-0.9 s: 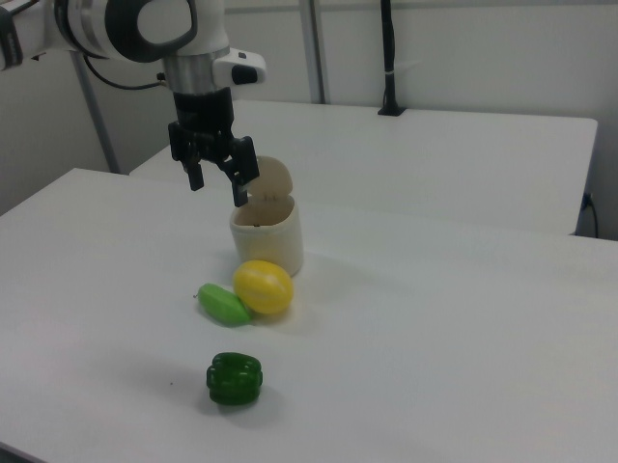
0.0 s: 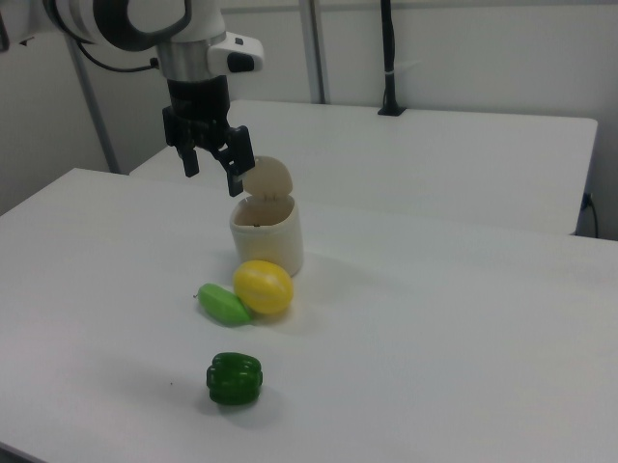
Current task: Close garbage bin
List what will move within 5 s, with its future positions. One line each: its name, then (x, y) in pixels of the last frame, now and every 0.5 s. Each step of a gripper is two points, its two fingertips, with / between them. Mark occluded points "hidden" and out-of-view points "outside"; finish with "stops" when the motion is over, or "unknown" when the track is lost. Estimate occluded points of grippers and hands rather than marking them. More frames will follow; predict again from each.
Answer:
beige garbage bin lid: (265, 177) (265, 177) (265, 177) (265, 177) (265, 177) (265, 178) (265, 178) (264, 186) (264, 199) (264, 210) (264, 210)
gripper: (236, 193)/(196, 176) (232, 193)/(193, 174) (208, 191)/(200, 187) (223, 175)/(223, 175) (259, 149)/(258, 148) (271, 124)/(271, 124) (265, 144)/(265, 144) (262, 167)/(262, 167) (254, 191)/(254, 191) (258, 218)/(258, 218) (258, 218)/(258, 218)

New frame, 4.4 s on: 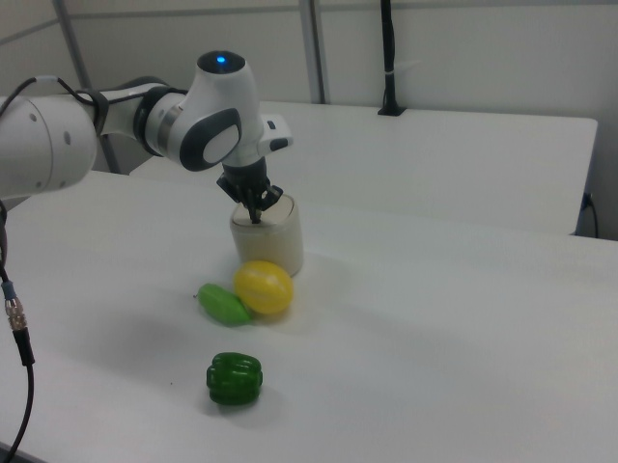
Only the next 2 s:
gripper: (257, 217)/(257, 217) (258, 218)/(258, 218) (254, 208)/(254, 208) (236, 215)/(228, 212) (226, 220)/(185, 204)

